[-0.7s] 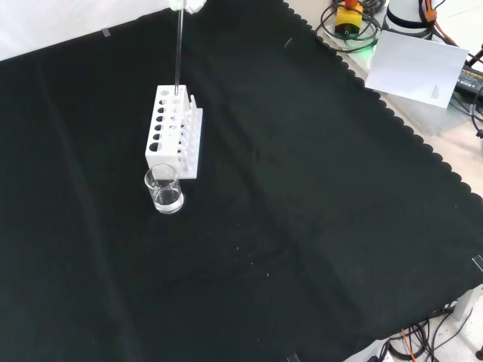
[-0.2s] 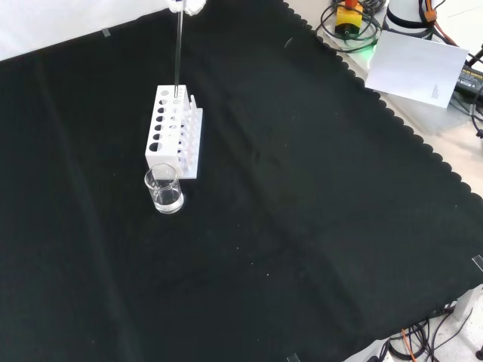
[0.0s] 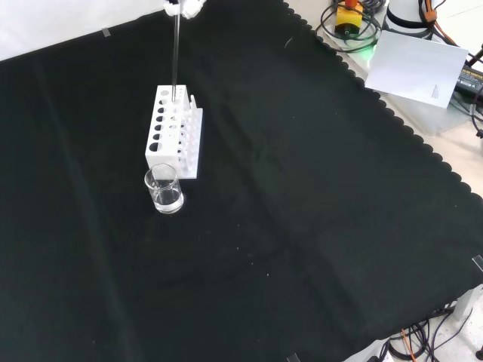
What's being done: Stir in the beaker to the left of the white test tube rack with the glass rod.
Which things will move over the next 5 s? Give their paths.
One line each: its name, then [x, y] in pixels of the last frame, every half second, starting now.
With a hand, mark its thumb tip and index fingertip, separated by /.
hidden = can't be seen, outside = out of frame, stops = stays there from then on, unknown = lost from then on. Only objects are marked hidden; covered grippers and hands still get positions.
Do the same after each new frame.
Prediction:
glass stirring rod: [176, 47] [168, 66] [167, 82] [163, 100] [159, 115] [158, 127] [157, 140] [156, 151] [152, 149] [158, 146] [156, 151]
white five-fingered robot hand: [186, 12]/[173, 10] [177, 28]/[164, 27] [175, 43]/[162, 43] [171, 62]/[158, 64] [166, 79]/[152, 81] [163, 91]/[150, 94] [160, 106]/[147, 110] [158, 119]/[145, 124] [154, 117]/[141, 122] [162, 113]/[148, 118] [158, 119]/[145, 124]

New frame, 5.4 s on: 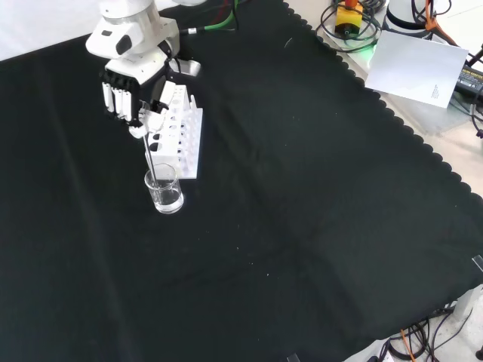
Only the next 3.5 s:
glass stirring rod: [150, 157] [147, 147] [160, 145] [158, 155] [150, 149] [153, 140] [150, 147] [148, 153]
white five-fingered robot hand: [151, 126]/[138, 131] [149, 115]/[135, 119] [162, 112]/[149, 117] [160, 123]/[147, 128] [151, 116]/[138, 120] [154, 106]/[141, 109] [152, 113]/[139, 117] [150, 121]/[137, 125]

